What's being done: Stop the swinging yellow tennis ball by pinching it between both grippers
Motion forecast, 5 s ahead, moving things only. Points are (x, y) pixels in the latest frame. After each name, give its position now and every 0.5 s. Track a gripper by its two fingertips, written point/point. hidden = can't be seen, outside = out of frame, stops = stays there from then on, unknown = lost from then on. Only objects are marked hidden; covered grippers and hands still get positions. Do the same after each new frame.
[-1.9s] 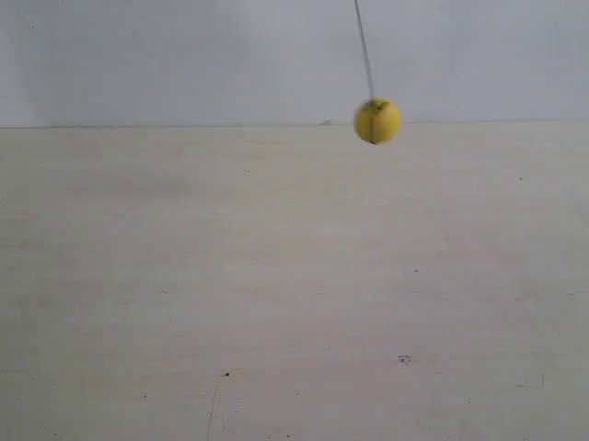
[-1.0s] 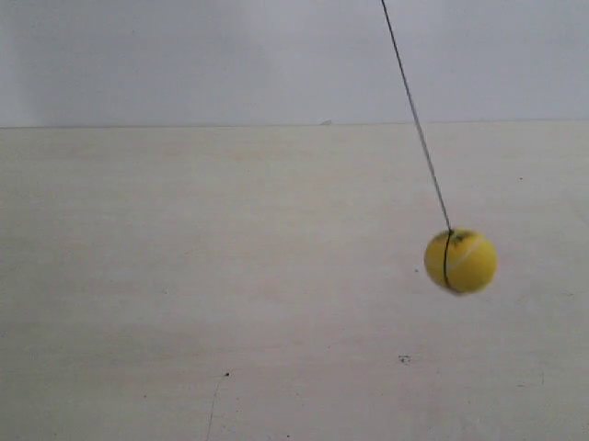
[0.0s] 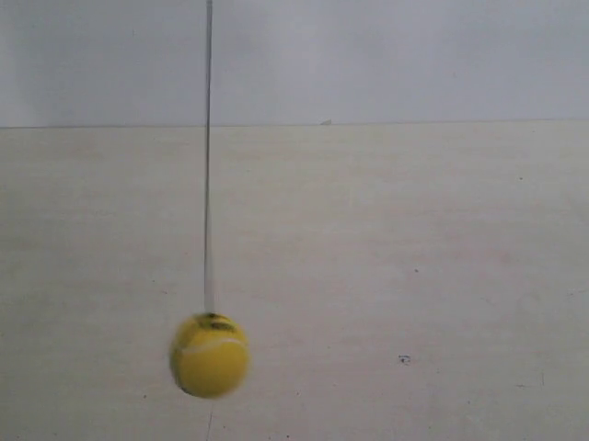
yellow tennis ball: (209, 356) (278, 189) (199, 180) (289, 337) (247, 240) (216, 184) (209, 206) (225, 237) (291, 200) (215, 205) (295, 213)
robot's left gripper: outside outside outside (52, 40)/(56, 43) (141, 139)/(143, 142) (159, 179)/(161, 182) (174, 177)/(175, 180) (194, 192)/(196, 195) (211, 193)/(212, 196) (219, 204)/(219, 207) (220, 204)/(221, 206)
robot's right gripper: outside outside outside (470, 119)/(470, 119) (401, 164)/(401, 164) (383, 185)/(383, 185) (370, 181)/(370, 181) (368, 179)/(368, 179) (354, 186)/(354, 186) (344, 195)/(344, 195) (343, 195)/(343, 195)

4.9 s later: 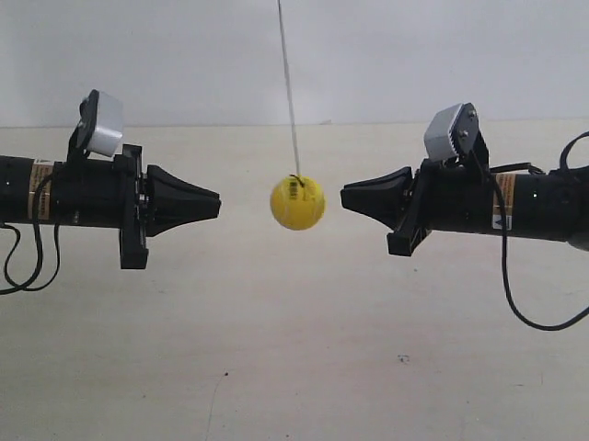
yellow tennis ball: (297, 202) (286, 257) (295, 227) (284, 238) (281, 232) (276, 234) (275, 238) (278, 243) stops
robot's left gripper: (220, 204)/(221, 206) (238, 212)/(239, 215) (246, 220)/(247, 223) (245, 221)/(245, 224) (245, 221)/(245, 224) (245, 217)/(246, 220) (245, 216)/(246, 219) (245, 217)/(246, 220) (252, 225)/(253, 227) (250, 223)/(250, 226) (230, 188)/(231, 192)
robot's right gripper: (343, 197)/(343, 197) (330, 208)/(330, 208) (320, 224)/(320, 224) (313, 223)/(313, 223) (312, 223)/(312, 223) (306, 224)/(306, 224) (304, 225)/(304, 225) (304, 224)/(304, 224) (305, 224)/(305, 224) (308, 227)/(308, 227) (338, 199)/(338, 199)

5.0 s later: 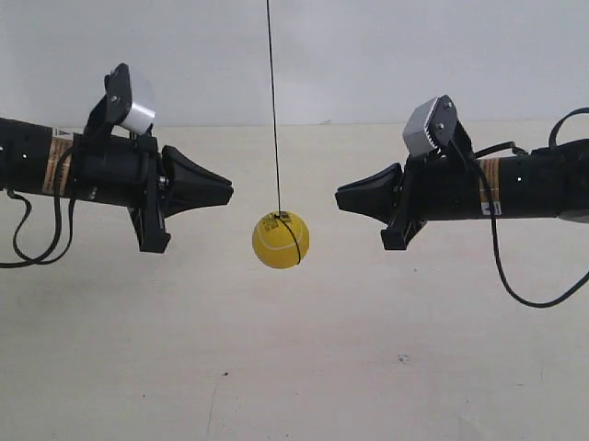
yellow tennis ball: (281, 240) (275, 232) (278, 237) (281, 248) (274, 251) (285, 251) (284, 255) (283, 251) (277, 254) (277, 250) (291, 261)
robot's left gripper: (230, 188)/(231, 192) (120, 44)/(123, 48) outside stops
robot's right gripper: (338, 199)/(338, 199) (365, 110)/(365, 110) outside outside outside outside outside outside outside stops

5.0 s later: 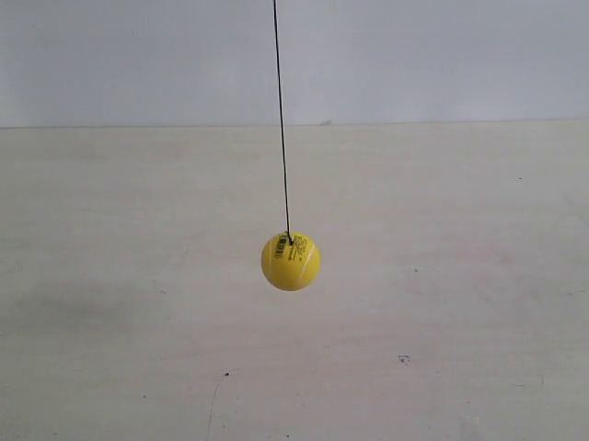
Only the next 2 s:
yellow tennis ball: (291, 261) (273, 259) stops

